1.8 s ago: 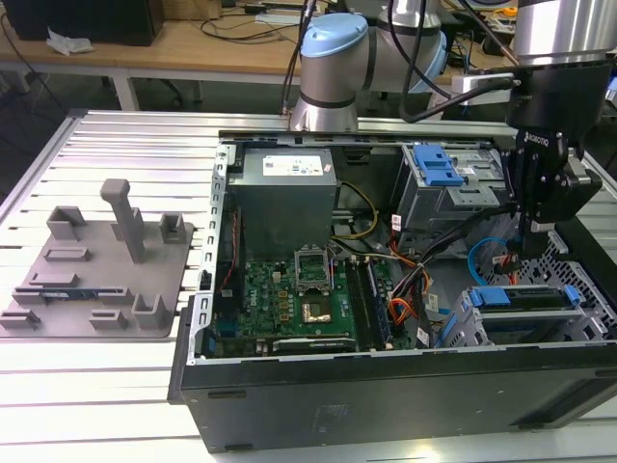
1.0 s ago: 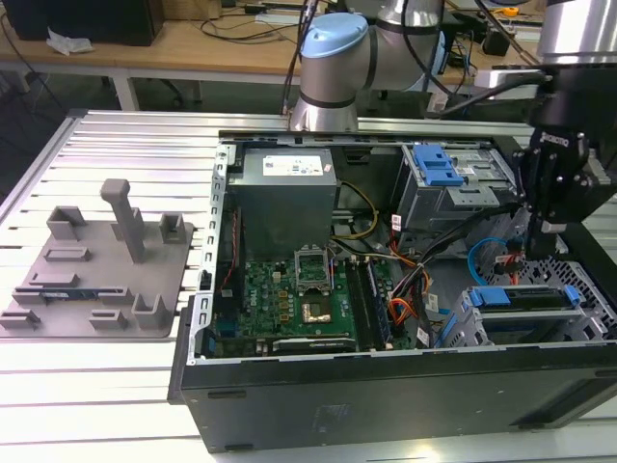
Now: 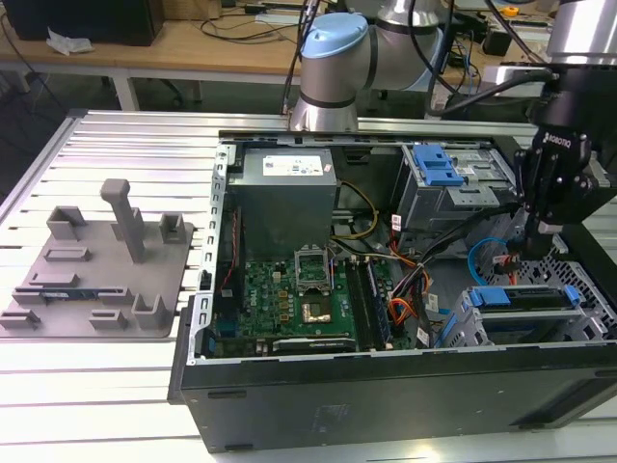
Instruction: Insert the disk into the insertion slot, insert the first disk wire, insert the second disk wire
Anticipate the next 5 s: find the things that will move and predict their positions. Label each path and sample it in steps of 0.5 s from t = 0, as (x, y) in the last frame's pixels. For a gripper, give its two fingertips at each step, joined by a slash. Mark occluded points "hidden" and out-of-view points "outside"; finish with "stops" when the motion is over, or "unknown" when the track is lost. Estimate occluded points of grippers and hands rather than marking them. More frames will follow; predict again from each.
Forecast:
gripper: (534, 249)/(537, 252) (527, 248)/(530, 251) (533, 254)/(537, 258) (540, 264)/(544, 267) (536, 261)/(539, 265) (535, 260)/(538, 264) (536, 254)/(539, 259) (536, 255)/(540, 259) (537, 256)/(540, 260) (541, 257)/(545, 262) (542, 258)/(545, 262)

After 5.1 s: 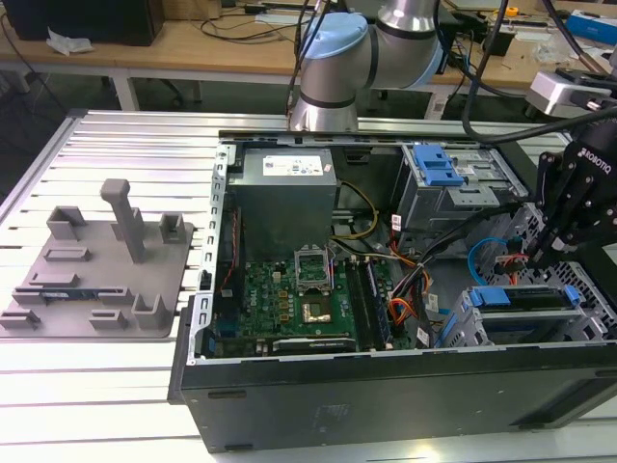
black power connector with red and orange wires: (534, 264) (537, 268) (540, 272) (543, 276) (545, 279) (546, 282) (546, 283) stops
gripper: (542, 258)/(545, 262) (544, 260)/(547, 264) (546, 264)/(550, 268) (550, 269)/(553, 273) (552, 272)/(555, 276) (553, 275)/(557, 279) (553, 276)/(557, 280) (553, 277)/(556, 282) stops

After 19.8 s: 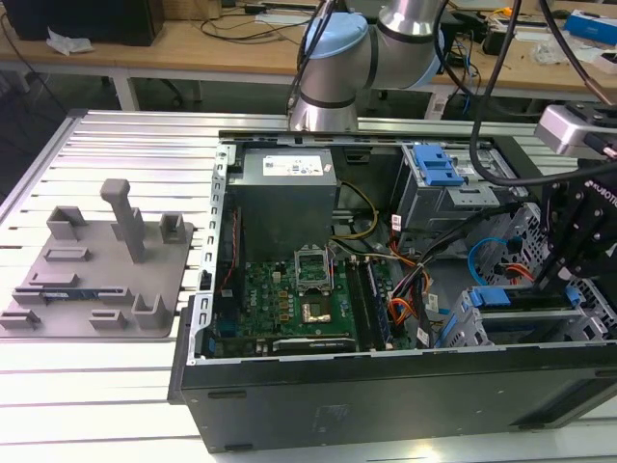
gripper: (548, 284)/(551, 288) (546, 286)/(550, 291) (543, 284)/(550, 293) (556, 262)/(569, 277) (581, 243)/(581, 243) (581, 243)/(582, 243) (581, 243)/(582, 243) (581, 243)/(582, 243) (577, 235)/(577, 236) (565, 228)/(566, 229) (561, 229)/(561, 229)

